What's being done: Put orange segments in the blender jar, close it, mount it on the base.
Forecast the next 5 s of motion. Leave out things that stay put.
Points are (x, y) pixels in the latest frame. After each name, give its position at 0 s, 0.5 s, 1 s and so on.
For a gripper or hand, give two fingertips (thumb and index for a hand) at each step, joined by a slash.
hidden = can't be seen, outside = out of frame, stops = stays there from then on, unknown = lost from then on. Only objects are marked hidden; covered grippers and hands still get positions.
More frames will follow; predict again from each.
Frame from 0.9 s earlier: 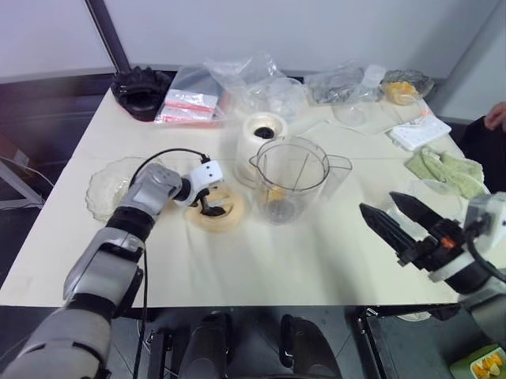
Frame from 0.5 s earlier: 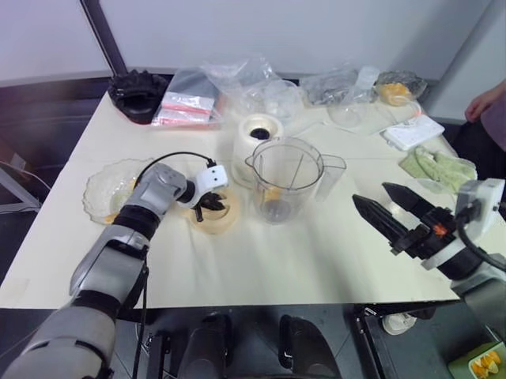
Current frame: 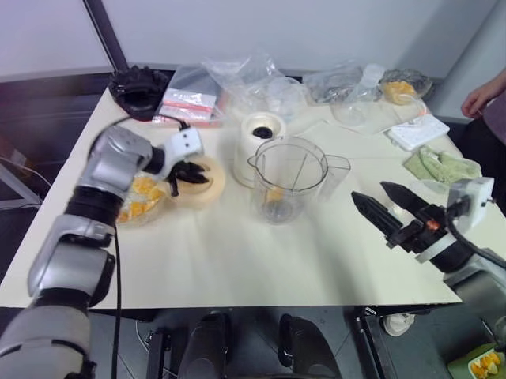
peach-colored blender lid: (195, 182) (233, 90) (280, 126) (294, 162) (291, 166) (289, 172) (289, 174) (293, 173) (296, 173) (304, 160) (317, 140)
clear blender jar: (289, 178) (288, 178) (288, 178) (289, 179) (290, 179) (290, 183) (290, 184) (292, 184) (295, 185) (303, 178) (315, 164)
orange segment: (274, 193) (274, 193) (274, 193) (274, 194) (274, 194) (274, 197) (275, 197) (277, 198) (279, 200) (286, 193) (299, 181)
left gripper: (208, 181)/(205, 170) (251, 89)/(246, 72) (297, 125)/(294, 109) (309, 164)/(309, 150) (306, 167)/(306, 154) (303, 175)/(304, 162) (303, 178)/(304, 165) (306, 176)/(307, 163) (311, 173)/(310, 161) (293, 171)/(289, 158) (261, 168)/(253, 154)
right gripper: (352, 192)/(380, 182) (354, 195)/(382, 180) (347, 198)/(376, 185) (338, 202)/(369, 190) (319, 211)/(349, 200) (316, 210)/(348, 198) (315, 198)/(348, 189) (320, 192)/(341, 188) (323, 191)/(337, 189) (332, 180)/(345, 178) (348, 162)/(361, 159)
human hand: (469, 115)/(463, 112) (465, 117)/(458, 113) (466, 115)/(459, 111) (467, 116)/(461, 112) (468, 117)/(462, 114) (466, 121)/(460, 118) (465, 122)/(459, 118) (464, 122)/(457, 119) (463, 122)/(456, 119) (459, 117)/(453, 114) (457, 110)/(449, 107)

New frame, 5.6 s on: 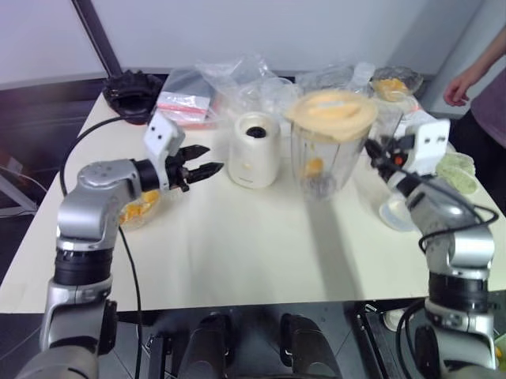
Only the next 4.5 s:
peach-colored blender lid: (332, 115) (291, 1) (255, 9) (246, 28) (250, 28) (248, 34) (247, 45) (247, 45) (246, 46) (250, 48)
clear blender jar: (330, 148) (289, 47) (257, 62) (248, 76) (251, 77) (250, 78) (250, 84) stops
orange segment: (313, 167) (274, 70) (245, 88) (236, 100) (239, 100) (240, 102) (240, 109) (239, 109) (240, 110) (243, 111)
left gripper: (223, 165)/(210, 148) (219, 164)/(202, 152) (207, 161)/(189, 150) (207, 160)/(188, 151) (206, 160)/(187, 151) (208, 160)/(188, 151) (210, 161)/(190, 151) (212, 159)/(192, 148) (211, 153)/(191, 142) (210, 153)/(191, 143)
right gripper: (367, 140)/(380, 137) (334, 22)/(347, 19) (295, 45)/(309, 43) (284, 62)/(298, 58) (285, 62)/(299, 59) (285, 64)/(298, 61) (282, 74)/(295, 70) (280, 75)/(293, 70) (281, 76)/(293, 70) (284, 78)/(295, 71)
human hand: (454, 102)/(445, 99) (448, 92)/(441, 87) (451, 101)/(444, 98) (447, 102)/(439, 99) (446, 103)/(438, 100) (445, 103)/(437, 100) (446, 105)/(438, 101) (445, 106)/(437, 102) (447, 107)/(439, 104) (449, 109)/(441, 107)

